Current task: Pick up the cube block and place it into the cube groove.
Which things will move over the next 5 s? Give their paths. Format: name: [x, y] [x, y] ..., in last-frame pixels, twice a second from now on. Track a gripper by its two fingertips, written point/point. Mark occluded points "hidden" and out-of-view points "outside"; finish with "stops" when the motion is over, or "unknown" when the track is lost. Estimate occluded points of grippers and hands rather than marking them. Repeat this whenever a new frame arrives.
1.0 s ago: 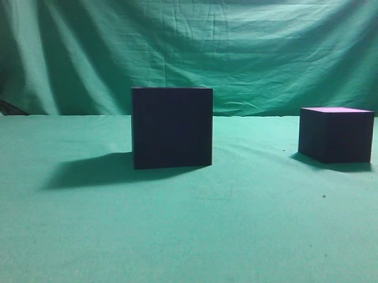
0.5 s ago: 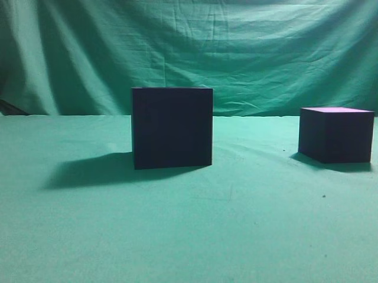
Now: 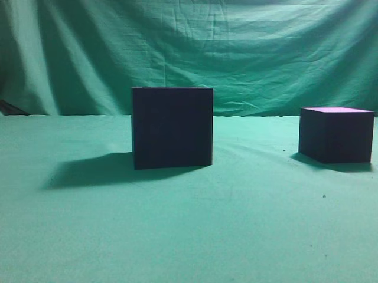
small purple cube: [336, 134] [336, 134] [336, 134] [336, 134] [336, 134] [320, 99] [305, 63] [199, 24] [161, 53] [170, 62] [186, 71]
large dark box with cube groove: [172, 127] [172, 127] [172, 127] [172, 127] [172, 127] [172, 127] [172, 127] [172, 127] [172, 127] [172, 127] [186, 126]
robot gripper: outside outside outside outside [305, 96]/[369, 90] [291, 76]/[351, 71] [276, 55]/[333, 52] [168, 8]/[228, 19] [131, 44]/[188, 52] [141, 55]/[195, 61] [155, 69]/[213, 70]

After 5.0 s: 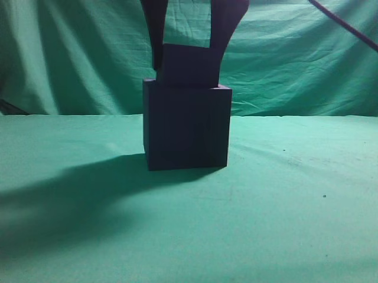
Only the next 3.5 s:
small purple cube: [188, 72] [189, 88] hidden hidden hidden hidden hidden hidden
robot gripper: [156, 70]/[214, 71] [156, 80]/[214, 80] [149, 58]/[221, 55] outside outside outside outside outside

